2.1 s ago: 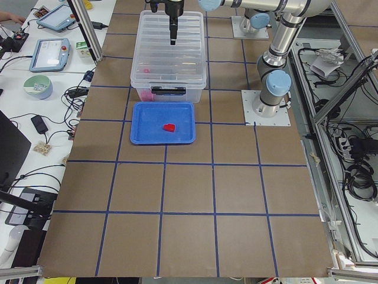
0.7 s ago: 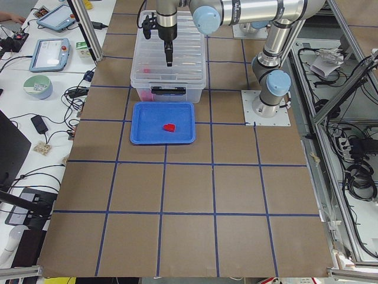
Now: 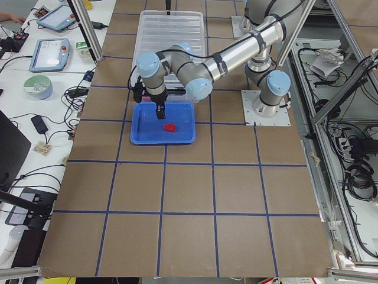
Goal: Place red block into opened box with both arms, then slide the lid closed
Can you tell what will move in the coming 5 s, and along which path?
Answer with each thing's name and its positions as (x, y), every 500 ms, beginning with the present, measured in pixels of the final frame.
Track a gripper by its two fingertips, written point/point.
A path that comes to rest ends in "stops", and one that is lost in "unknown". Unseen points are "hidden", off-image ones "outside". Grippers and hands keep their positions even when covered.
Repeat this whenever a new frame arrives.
red block: (169, 128) (169, 128) (169, 128) (169, 128) (168, 124) (164, 115) (160, 106) (163, 91) (170, 72) (173, 73) (176, 79)
clear ribbed plastic lid: (170, 46) (170, 36) (171, 27) (171, 24) stops
robot's left gripper: (164, 119)/(164, 102) (166, 133)/(167, 117) (170, 133)/(170, 118) (171, 134)/(171, 119) (173, 136)/(173, 122) (171, 131)/(172, 126) (164, 118)/(165, 112) (165, 82)/(166, 77) (175, 72)/(174, 67) (179, 80)/(179, 75) (180, 84)/(180, 79)
robot's right gripper: (168, 16)/(169, 8) (168, 9)/(169, 1) (169, 1)/outside outside outside outside outside outside stops

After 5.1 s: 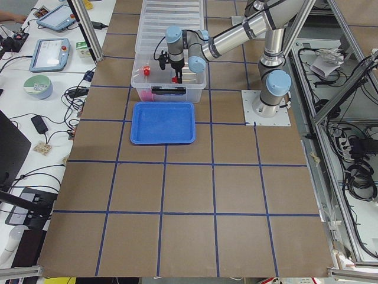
clear ribbed plastic lid: (171, 22) (171, 22) (171, 22) (171, 22) (171, 22) (171, 22) (171, 24) (171, 30) (171, 35) (170, 37) (170, 38)
robot's left gripper: (180, 84)/(180, 79) (181, 86)/(180, 82) (182, 88)/(182, 83) (172, 78)/(171, 67) (172, 52)/(172, 40) (175, 45)/(174, 33) stops
robot's right gripper: outside outside outside outside outside outside outside outside (177, 4)/outside (178, 9)/(178, 1) (178, 9)/(178, 1)

